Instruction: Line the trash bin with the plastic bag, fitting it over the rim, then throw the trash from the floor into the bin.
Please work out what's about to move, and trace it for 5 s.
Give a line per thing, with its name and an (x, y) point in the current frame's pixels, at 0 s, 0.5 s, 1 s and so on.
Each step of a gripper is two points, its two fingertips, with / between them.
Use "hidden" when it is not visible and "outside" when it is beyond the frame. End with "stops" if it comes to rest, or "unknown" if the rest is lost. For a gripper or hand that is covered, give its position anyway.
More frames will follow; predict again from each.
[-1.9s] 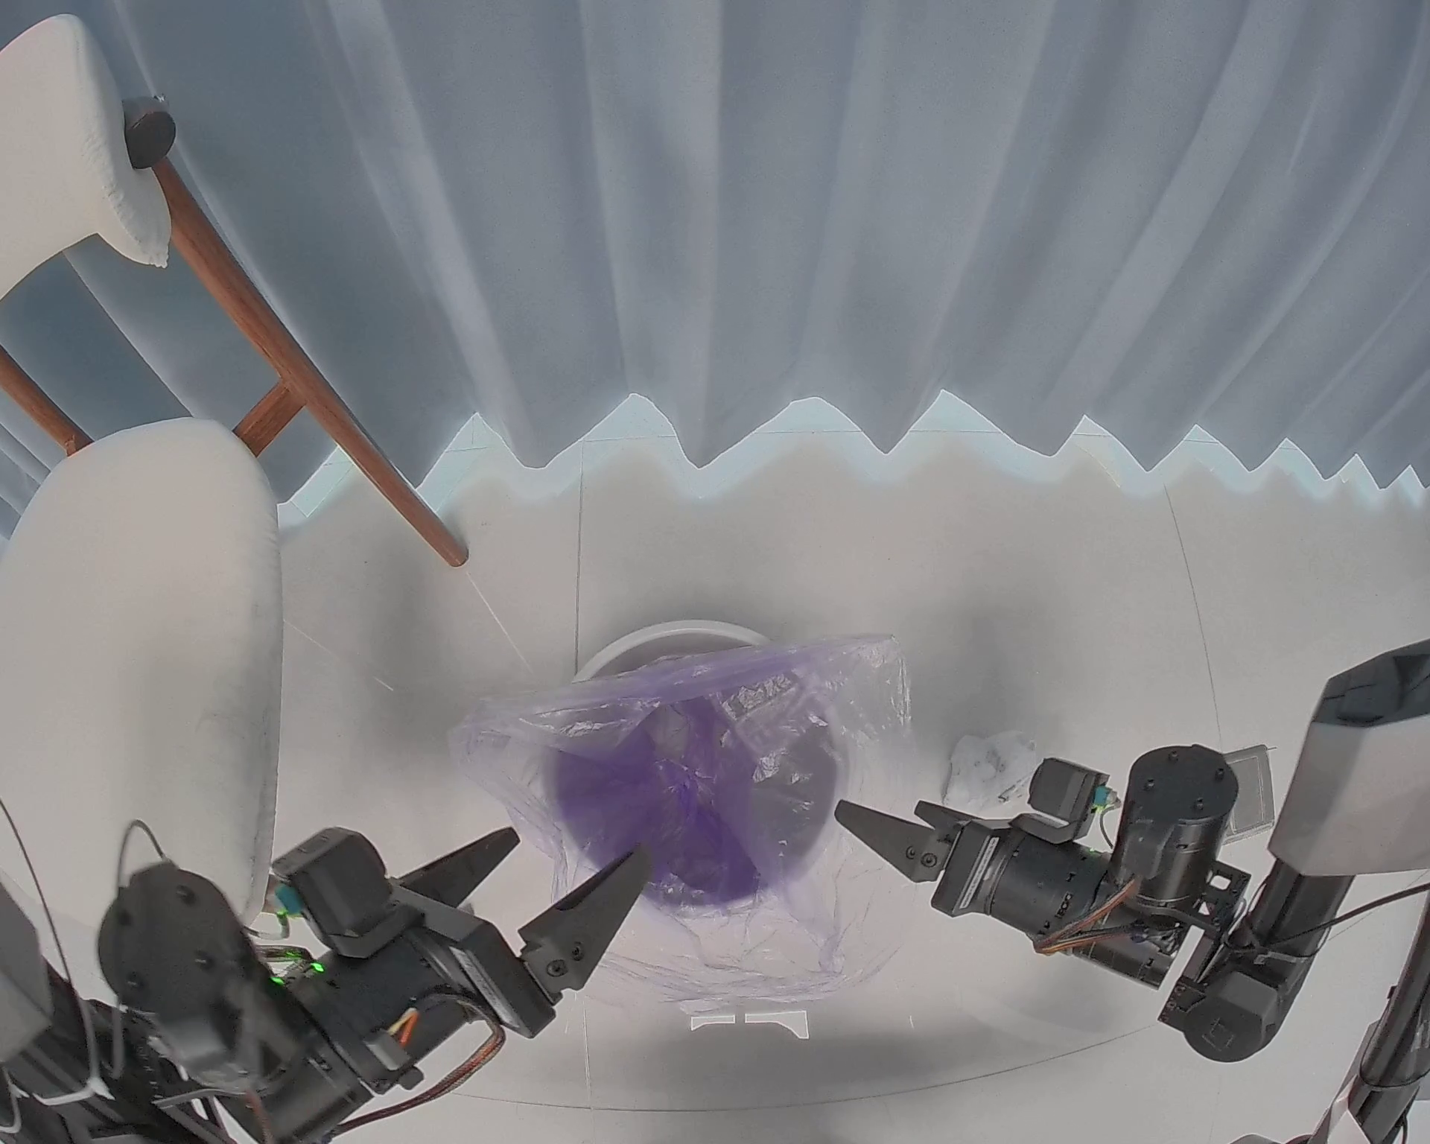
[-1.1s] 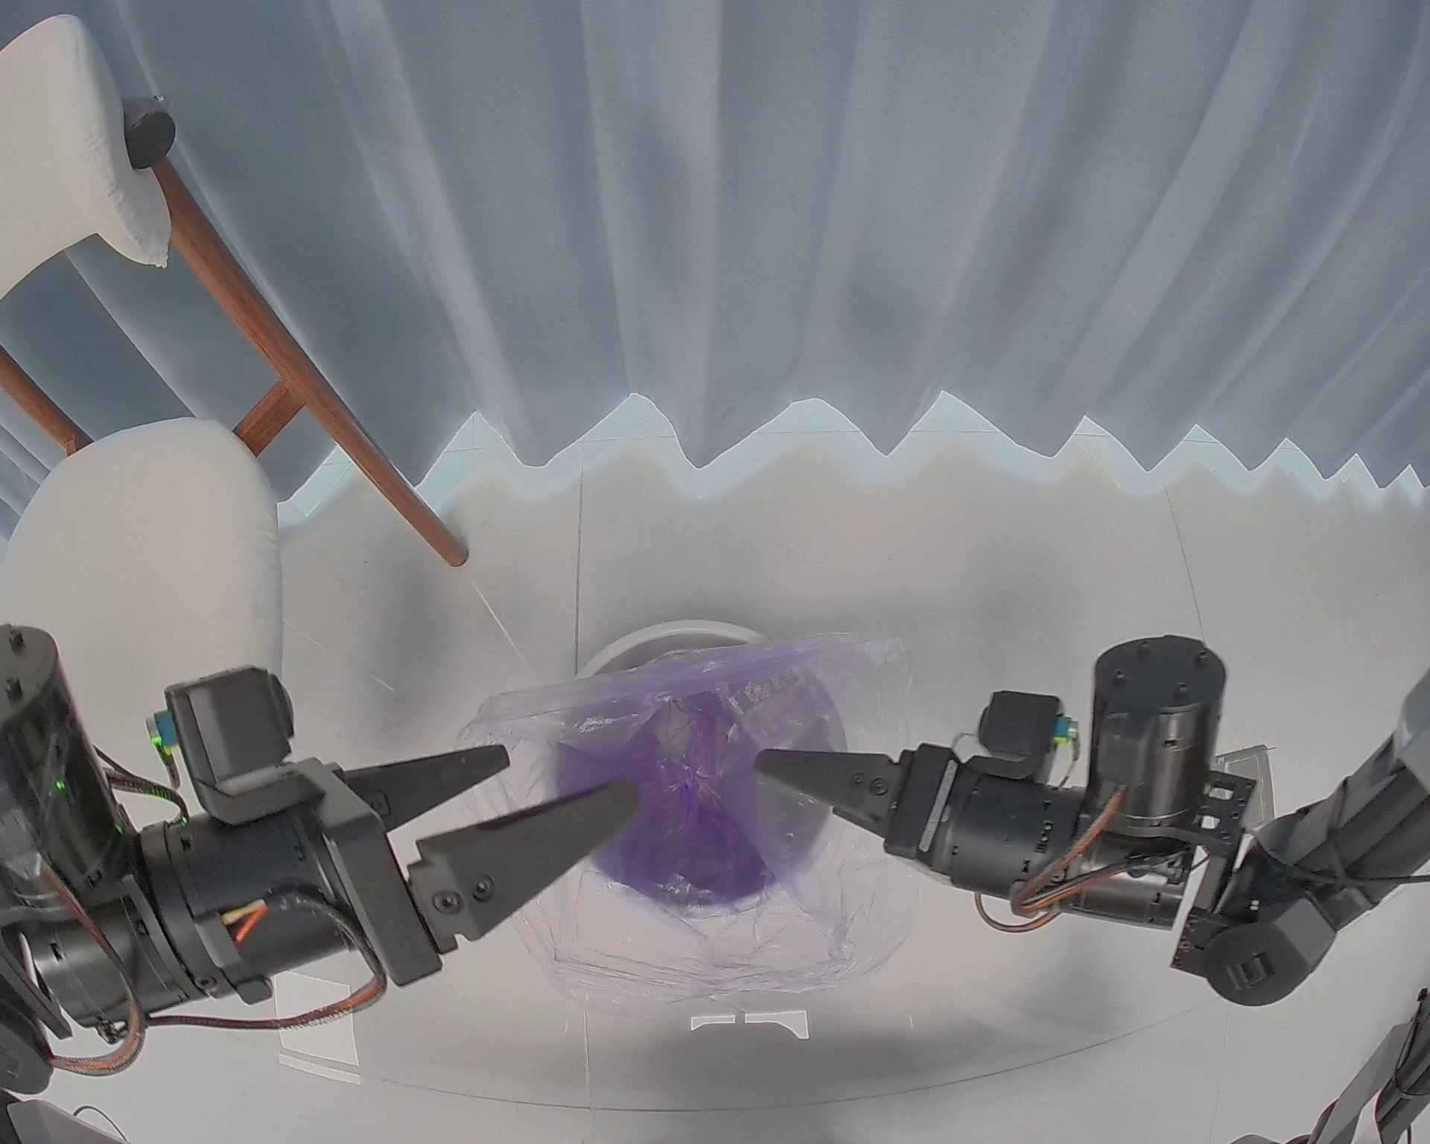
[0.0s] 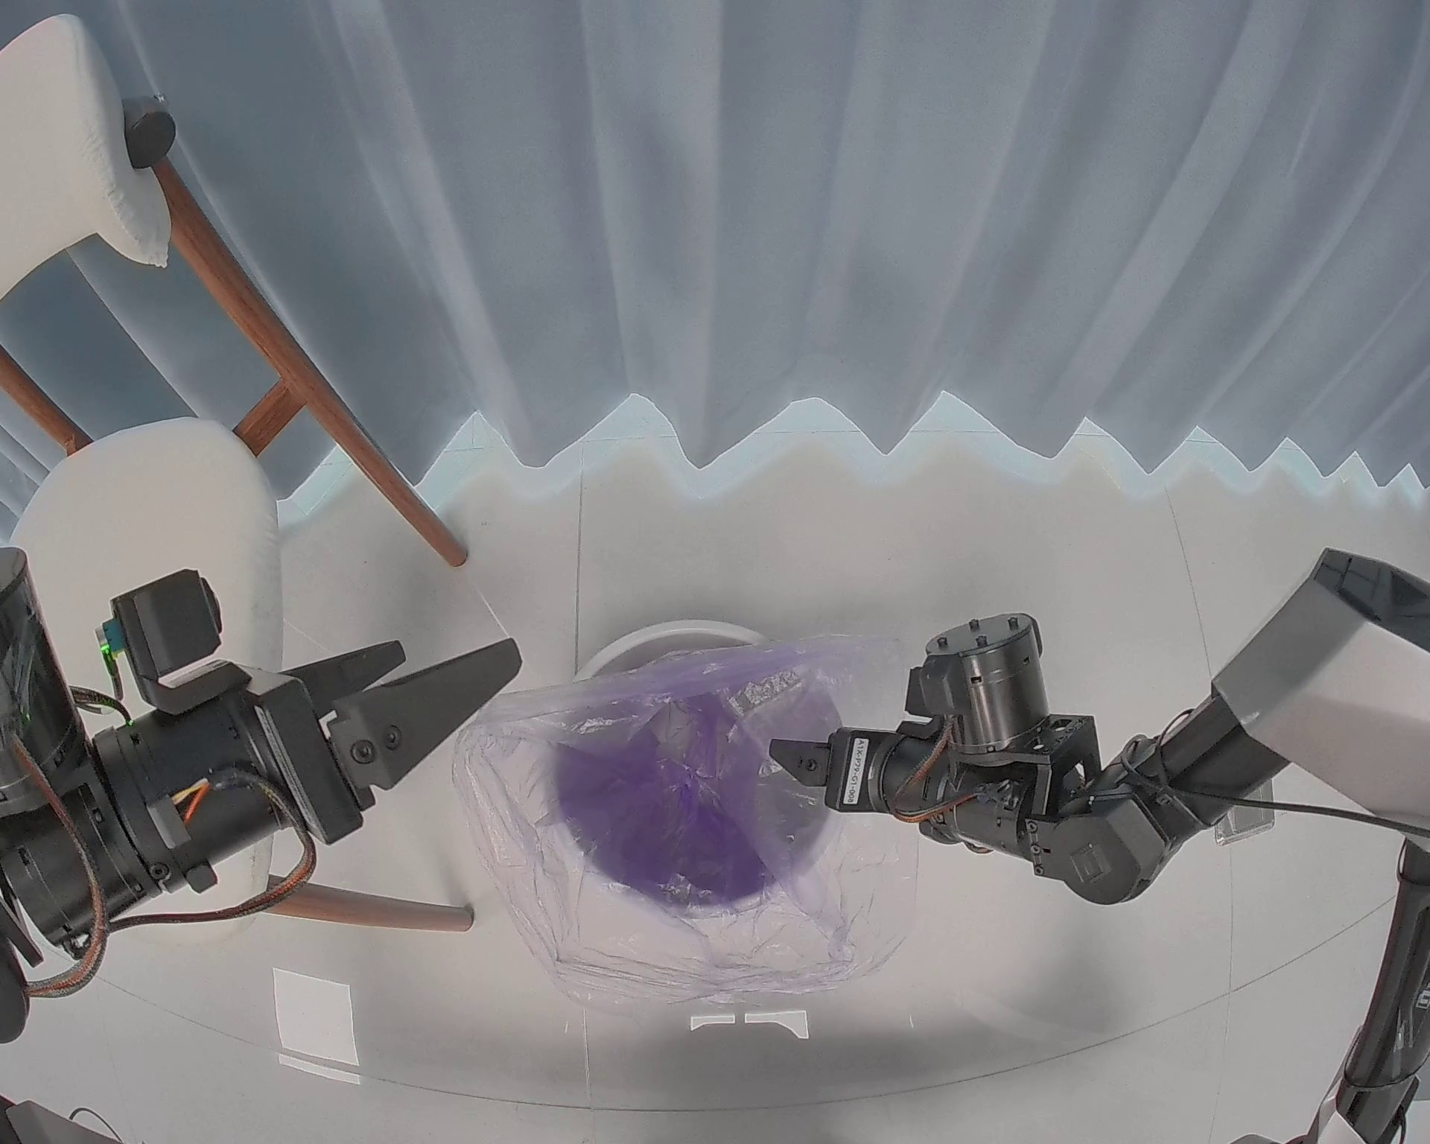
white trash bin: (695, 766) (687, 790) (680, 813) (692, 835) (717, 858) (744, 887) (771, 903) (780, 932) (769, 967) (761, 990) (760, 997)
purple plastic bag: (690, 816) (689, 830) (687, 843) (701, 863) (726, 887) (760, 916) (784, 932) (791, 952) (785, 978) (782, 997) (782, 1004)
robot's left gripper: (400, 649)/(508, 656) (395, 652)/(505, 654) (396, 634)/(508, 638) (379, 556)/(488, 542) (361, 491)/(463, 456) (402, 537)/(509, 511) (408, 577)/(525, 583) (527, 696)/(649, 770) (639, 640)/(752, 771) (658, 723)/(758, 877) (695, 770)/(785, 930)
robot's right gripper: (781, 750)/(885, 756) (757, 799)/(861, 793) (794, 799)/(808, 798) (813, 799)/(830, 798) (851, 820)/(867, 818) (883, 851)/(899, 849) (910, 864)/(926, 861) (923, 885)/(938, 882) (905, 916)/(921, 911) (900, 929)/(916, 924) (903, 934)/(919, 928)

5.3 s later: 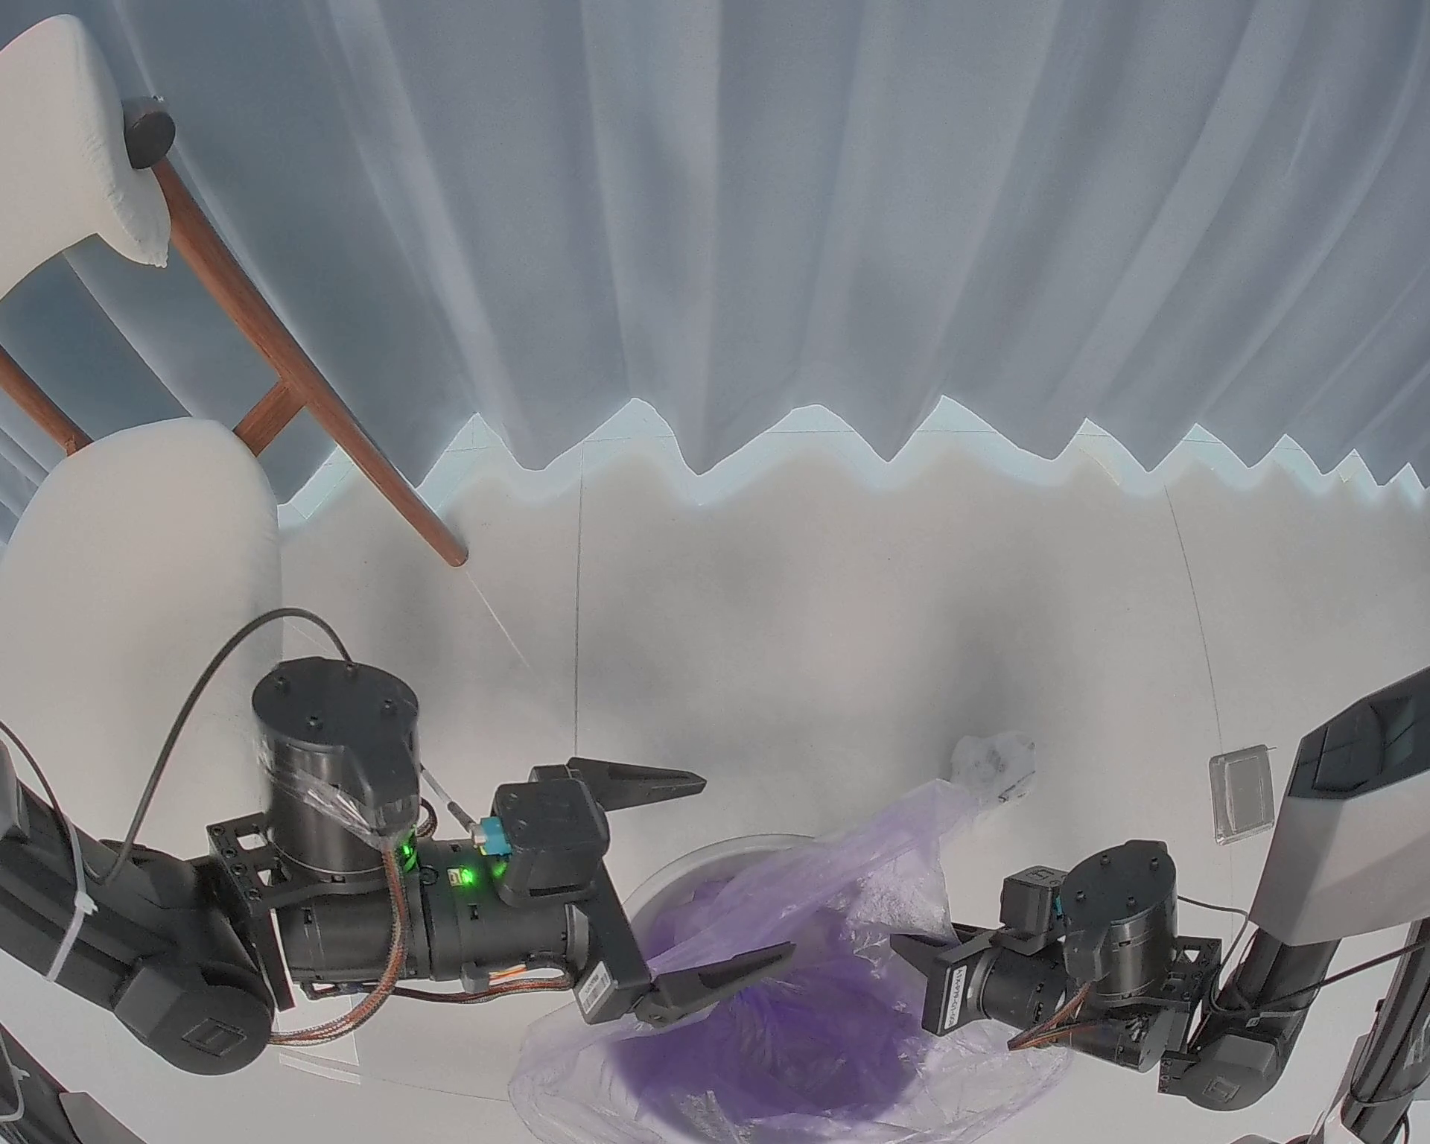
white trash bin: (760, 1001) (758, 1001) (753, 1012) (756, 1030) (760, 1039) (760, 1039) (760, 1039) (754, 1034) (758, 1022) (770, 997) (783, 976)
purple plastic bag: (782, 1008) (780, 1008) (773, 1020) (776, 1039) (780, 1048) (780, 1048) (782, 1030) (782, 1013) (784, 989) (786, 969) (795, 955)
robot's left gripper: (703, 788)/(786, 948) (713, 830)/(773, 979) (733, 842)/(736, 849) (745, 845)/(751, 856) (727, 844)/(806, 997) (738, 858)/(812, 991) (757, 851)/(761, 857) (748, 821)/(753, 826) (680, 773)/(686, 777) (645, 789)/(650, 793) (646, 804)/(651, 807)
robot's right gripper: (900, 940)/(916, 934) (896, 938)/(912, 932) (895, 948)/(910, 942) (891, 970)/(906, 963) (891, 972)/(906, 964) (890, 971)/(906, 964) (891, 972)/(906, 965) (879, 974)/(894, 965) (889, 939)/(904, 931) (907, 889)/(922, 882) (906, 859)/(922, 853)

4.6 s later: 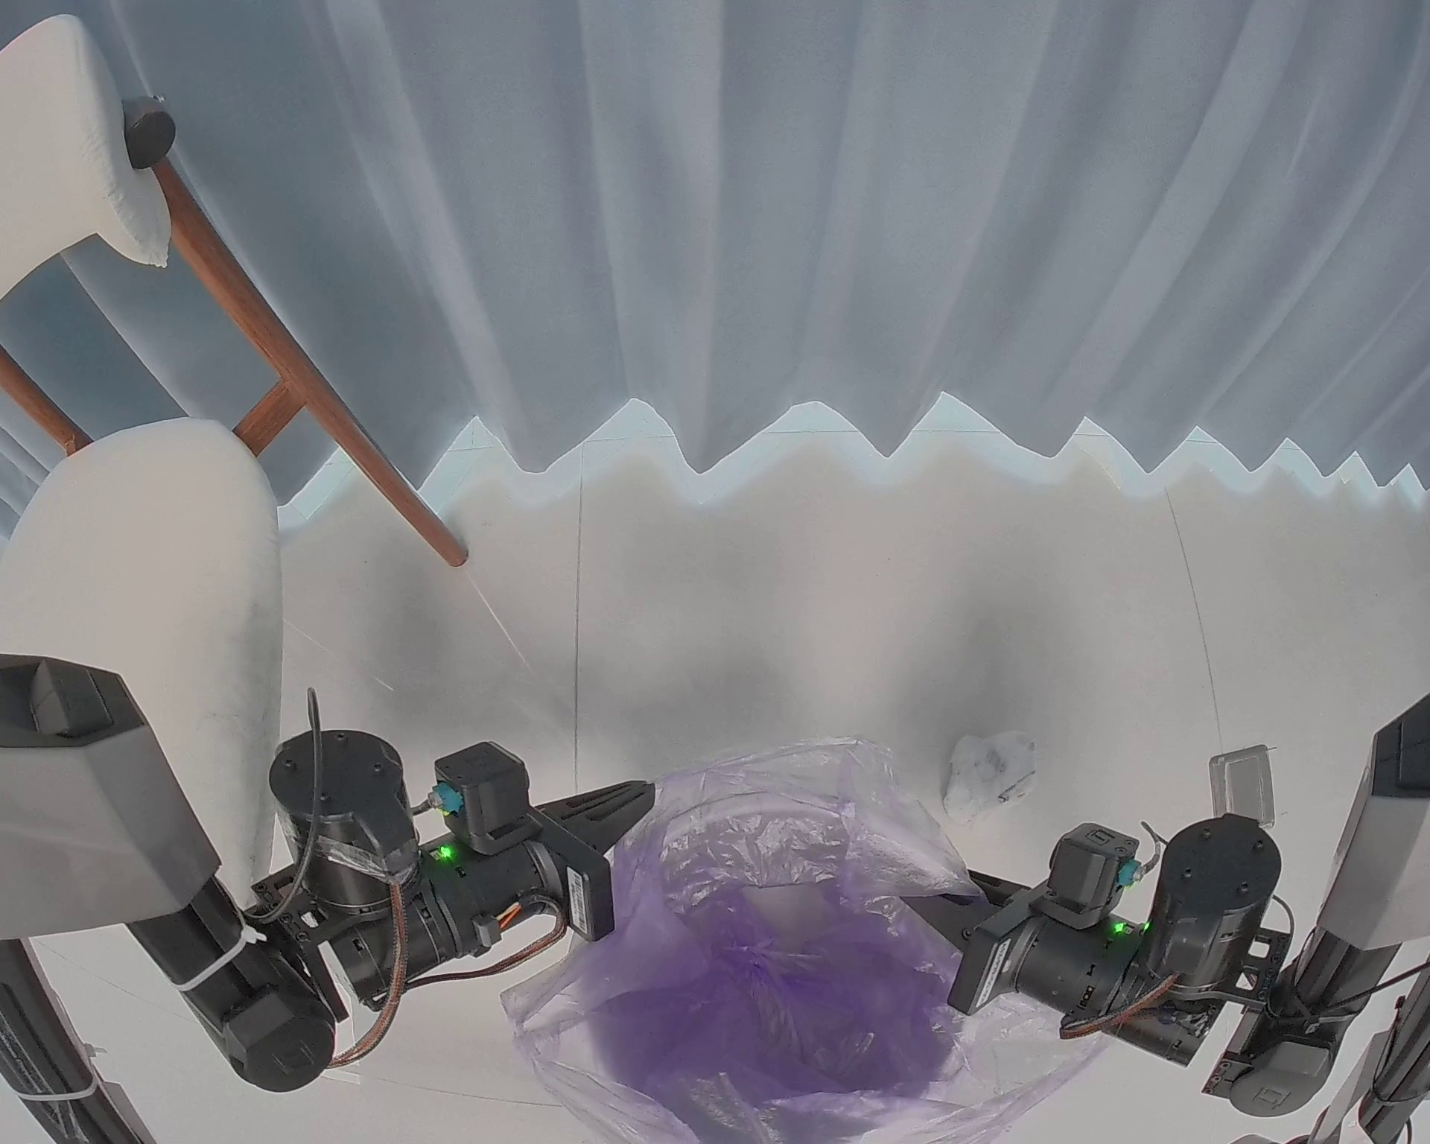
white trash bin: (773, 992) (785, 972) (798, 952) (809, 934) (820, 915) (827, 900) (841, 875) (854, 860) (859, 855) stops
purple plastic bag: (786, 965) (798, 953) (809, 941) (824, 927) (839, 914) (850, 897) (858, 872) (863, 855) stops
robot's left gripper: (644, 790)/(649, 793) (644, 807)/(649, 810) (631, 776)/(637, 778) (633, 764)/(638, 764) (628, 749)/(632, 747) (623, 750)/(627, 747) (581, 769)/(649, 724) (475, 657)/(523, 565) (567, 896)/(677, 893) (589, 925)/(716, 914) (652, 943)/(669, 940)
robot's right gripper: (907, 884)/(923, 877) (909, 855)/(924, 849) (923, 837)/(938, 832) (935, 818)/(948, 813) (963, 783)/(975, 779) (979, 762)/(991, 759) (988, 746)/(1000, 743) (998, 734)/(1009, 732) (1000, 751)/(1013, 747) (995, 772)/(1009, 767) (997, 764)/(1010, 760)

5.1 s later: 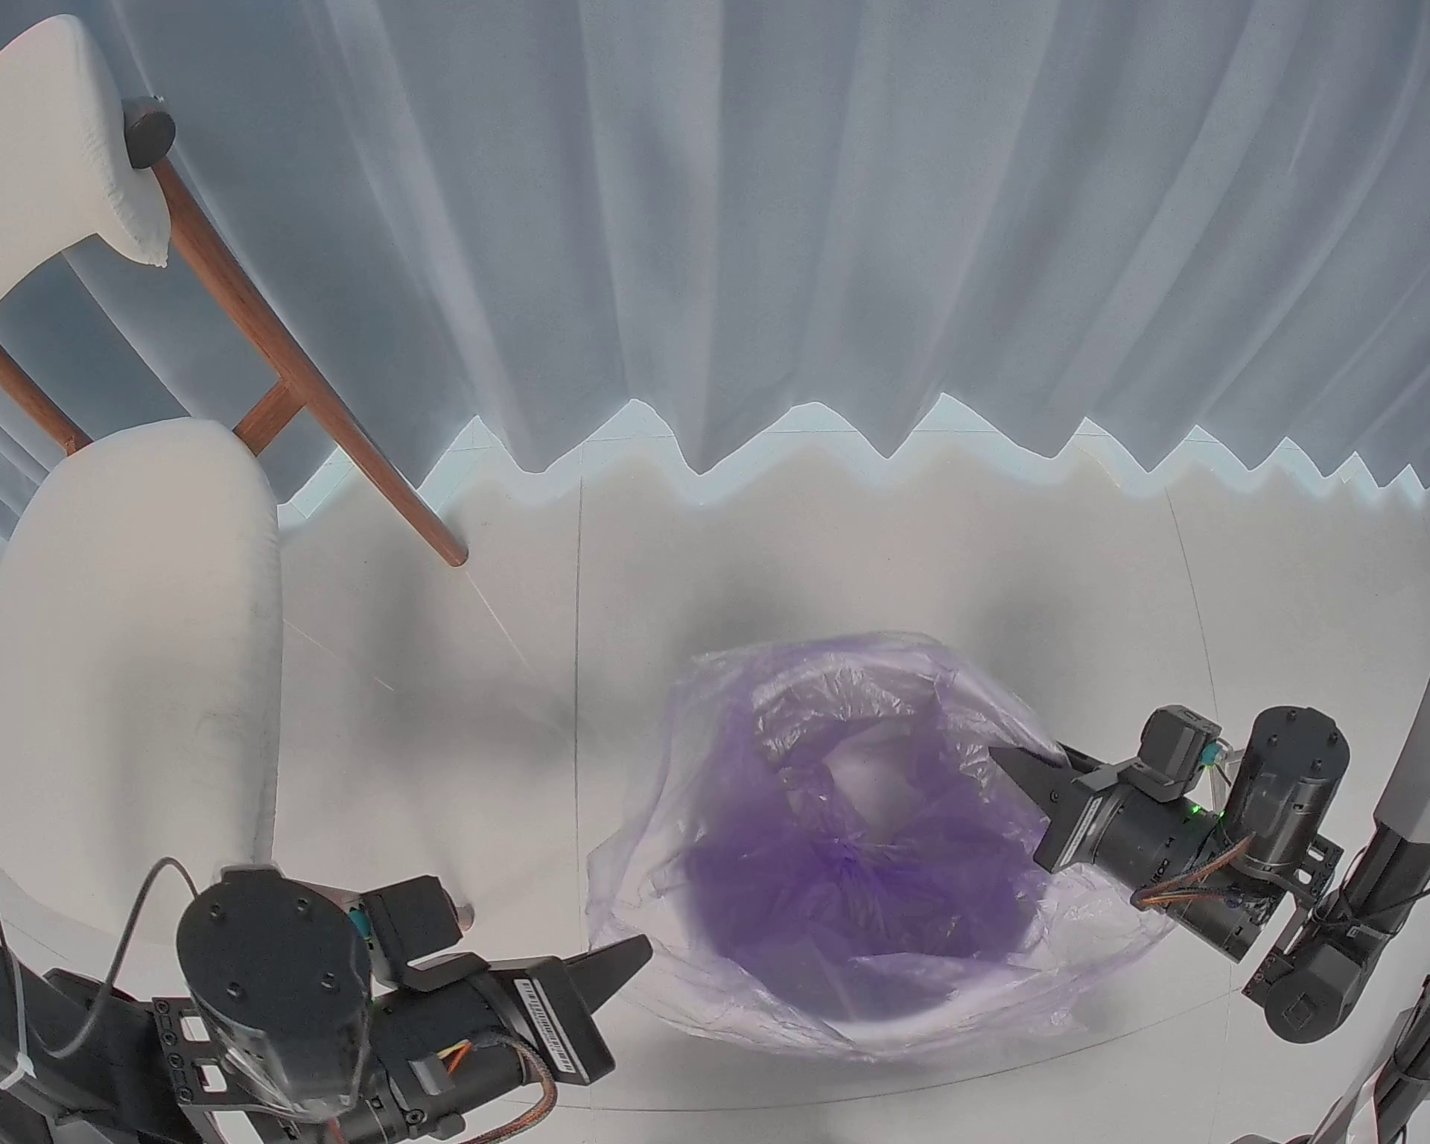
white trash bin: (865, 845) (869, 763) (874, 681) (879, 673) (885, 664) (841, 687) (799, 708) (766, 719) (757, 715) (739, 724) (728, 734)
purple plastic bag: (867, 849) (864, 789) (860, 728) (864, 723) (867, 717) (833, 727) (799, 736) (765, 741) (754, 742) (738, 751) (728, 758)
robot's left gripper: (642, 950)/(649, 949) (565, 936)/(571, 936) (541, 919)/(547, 917) (546, 897)/(554, 895) (441, 872)/(525, 848) (358, 804)/(272, 964) (376, 396)/(405, 286) (383, 434)/(463, 371) (421, 493)/(516, 471) (428, 507)/(524, 494) (440, 493)/(539, 477)
robot's right gripper: (999, 747)/(1013, 744) (1019, 657)/(1028, 661) (1029, 608)/(1034, 616) (1029, 603)/(1032, 613) (1035, 598)/(1039, 608) (1012, 612)/(1020, 620) (926, 646)/(937, 651) (880, 665)/(892, 669) (875, 679)/(886, 683) (847, 667)/(917, 691) (861, 705)/(935, 724)

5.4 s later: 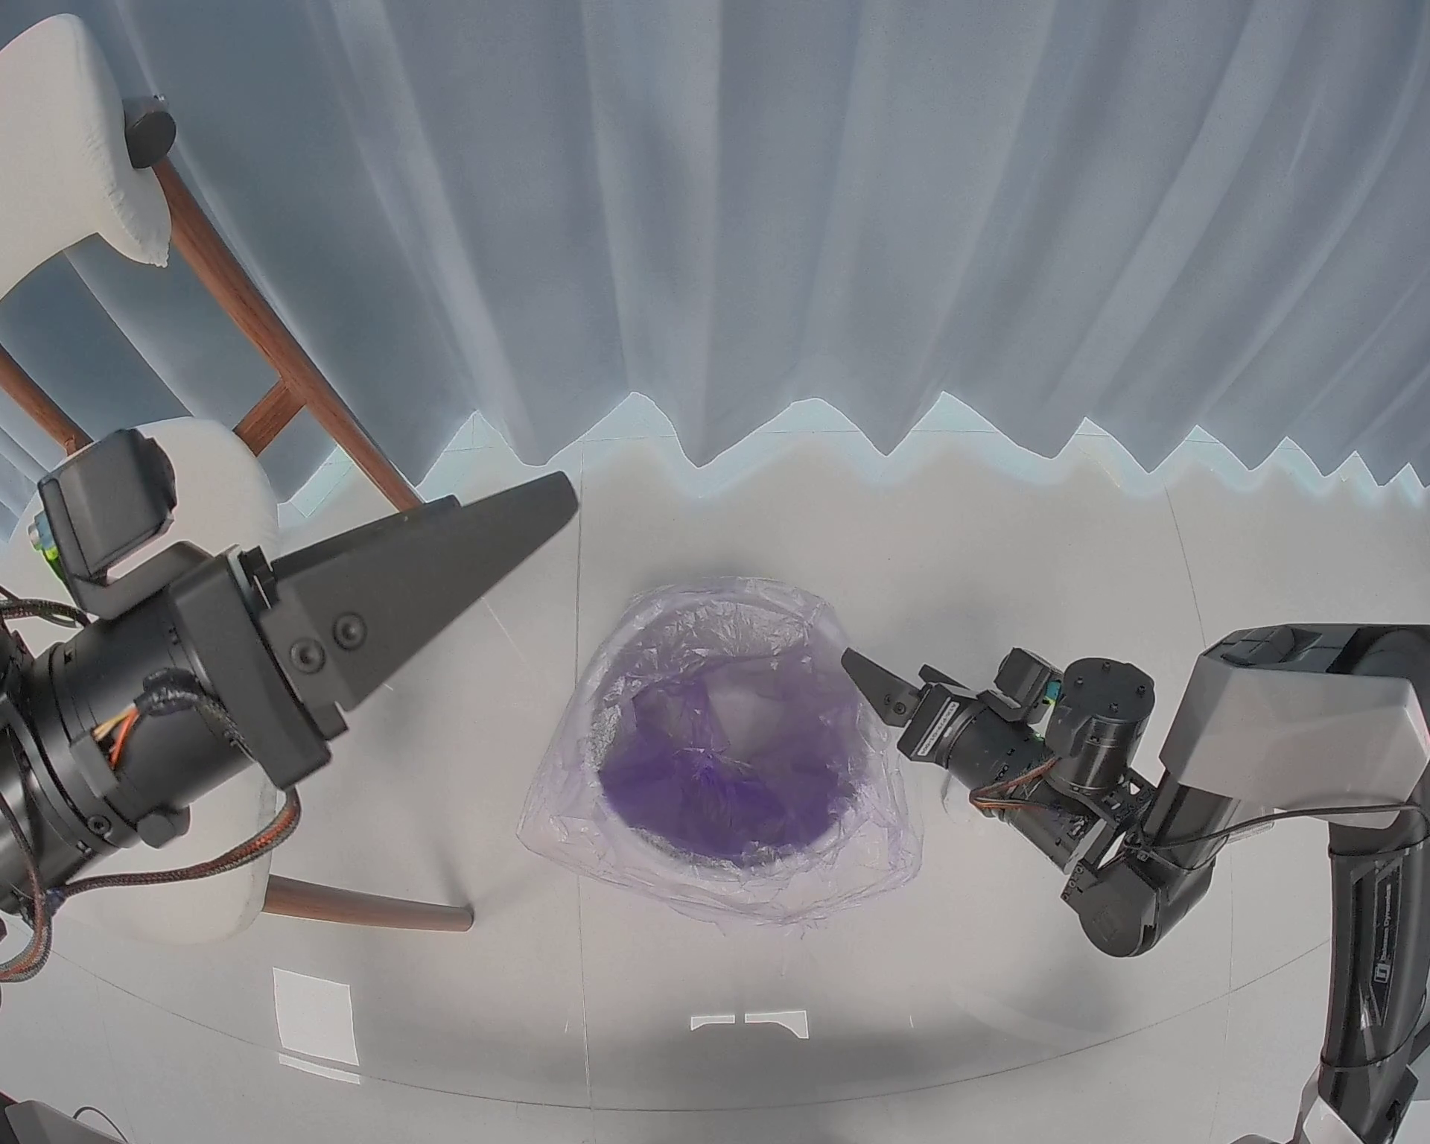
white trash bin: (728, 733) (728, 716) (702, 671) (658, 651) (638, 676) (618, 700) (605, 715) stops
purple plastic bag: (724, 755) (723, 739) (698, 696) (657, 678) (639, 702) (621, 727) (610, 742) stops
crumpled white paper: (990, 775) (987, 764) (965, 732) (933, 718) (920, 736) (906, 753) (898, 764) (896, 765) (894, 758) (867, 736) (824, 714)
robot's left gripper: (453, 505)/(556, 494) (449, 403)/(550, 344) (437, 361)/(531, 288) (398, 322)/(482, 238) (370, 401)/(451, 336) (291, 318)/(357, 227) (253, 300)/(316, 208) (255, 306)/(318, 216) (265, 316)/(325, 232) (265, 321)/(326, 238) (287, 357)/(348, 285)
robot's right gripper: (854, 659)/(928, 678) (963, 687)/(1030, 715) (1002, 731)/(1066, 759) (972, 724)/(1049, 731) (948, 731)/(1025, 730) (908, 772)/(984, 768) (897, 789)/(972, 793) (902, 780)/(963, 785) (931, 777)/(936, 778) (942, 769)/(947, 770) (952, 756)/(956, 756)

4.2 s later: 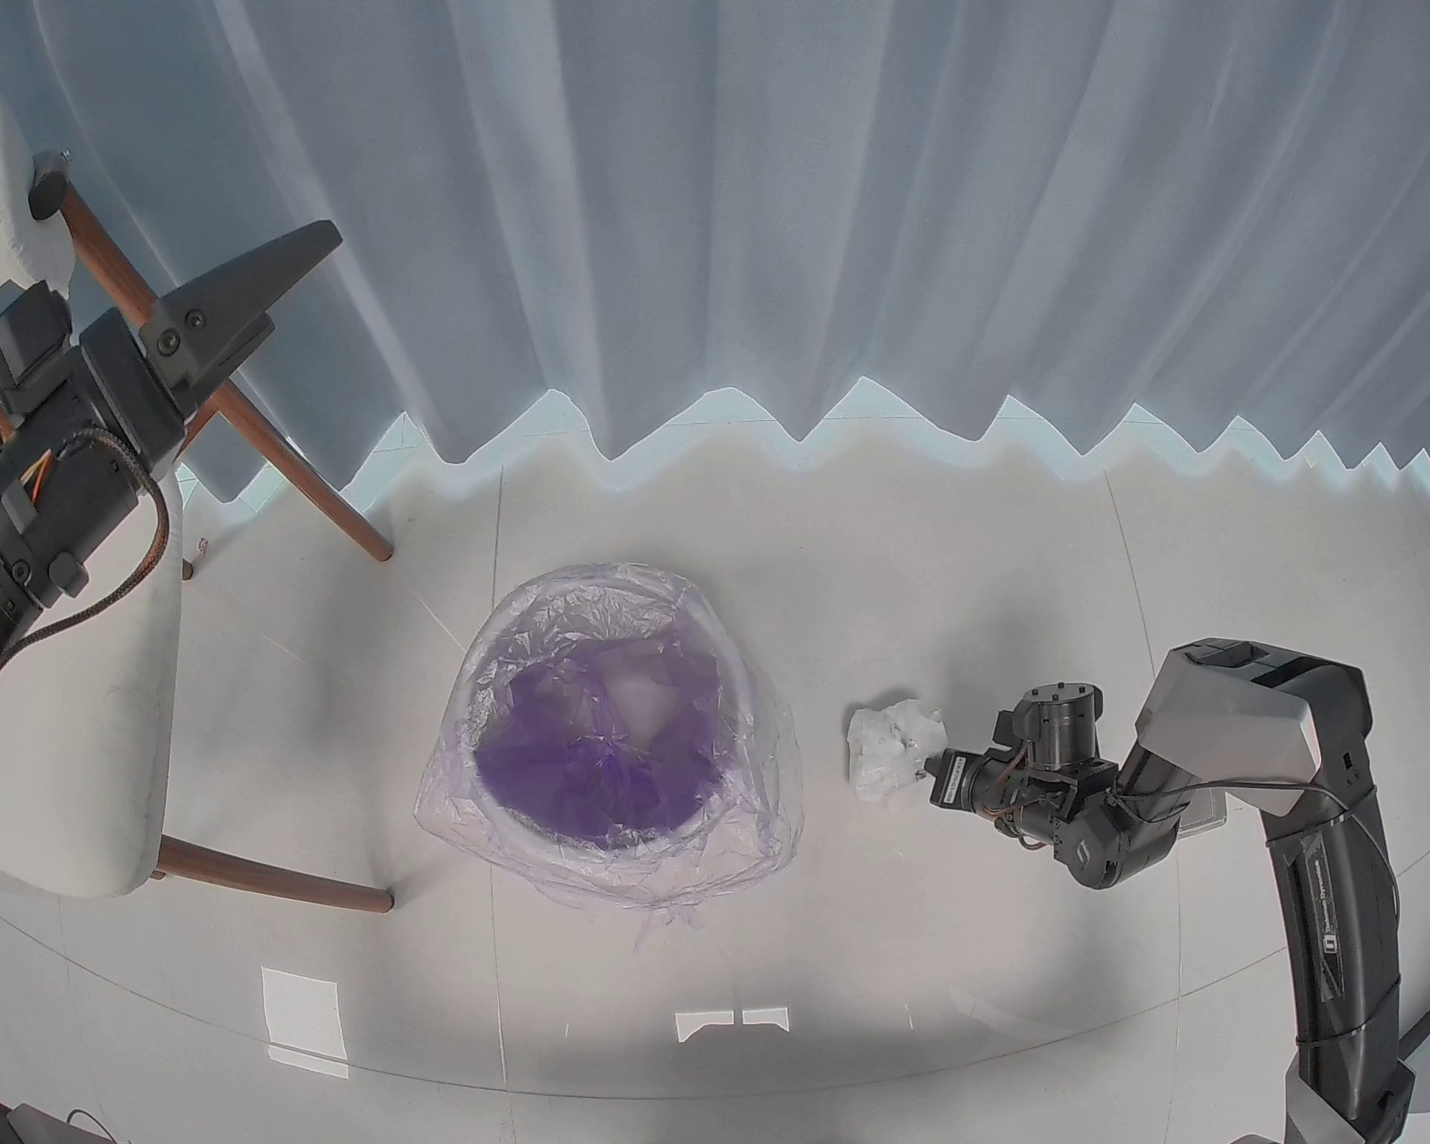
white trash bin: (605, 715) (600, 716) (594, 717) (604, 718) (701, 719) (731, 728) stops
purple plastic bag: (610, 742) (605, 743) (600, 743) (610, 744) (695, 744) (722, 753) (730, 754) stops
crumpled white paper: (894, 749) (850, 727) (806, 705) (760, 697) (729, 710) (735, 727) (755, 766) (764, 784) stops
robot's left gripper: (265, 318)/(325, 234) (269, 329)/(329, 248) (314, 388)/(375, 326) (354, 422)/(403, 360) (449, 482)/(514, 487) (483, 538)/(556, 587) (491, 549)/(566, 608) (491, 547)/(567, 610) (311, 558)/(383, 605) (99, 718)/(141, 792) (44, 860)/(100, 947)
robot's right gripper: (931, 766)/(936, 767) (955, 779)/(960, 779) (915, 745)/(919, 745) (831, 746)/(835, 746) (783, 756)/(788, 756) (785, 762)/(791, 763) (761, 759)/(819, 774) (754, 742)/(833, 767) (941, 643)/(1014, 668) (1213, 724)/(1280, 715) (1328, 875)/(1391, 834)

